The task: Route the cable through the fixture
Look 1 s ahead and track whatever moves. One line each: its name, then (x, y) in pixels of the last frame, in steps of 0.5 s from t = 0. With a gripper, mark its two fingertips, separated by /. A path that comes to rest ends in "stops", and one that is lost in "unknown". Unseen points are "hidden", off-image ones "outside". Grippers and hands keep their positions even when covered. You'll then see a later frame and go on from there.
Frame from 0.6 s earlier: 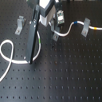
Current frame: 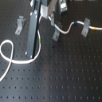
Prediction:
robot gripper: (51, 24)/(53, 25) (52, 23)/(54, 24) (52, 21)/(55, 22)

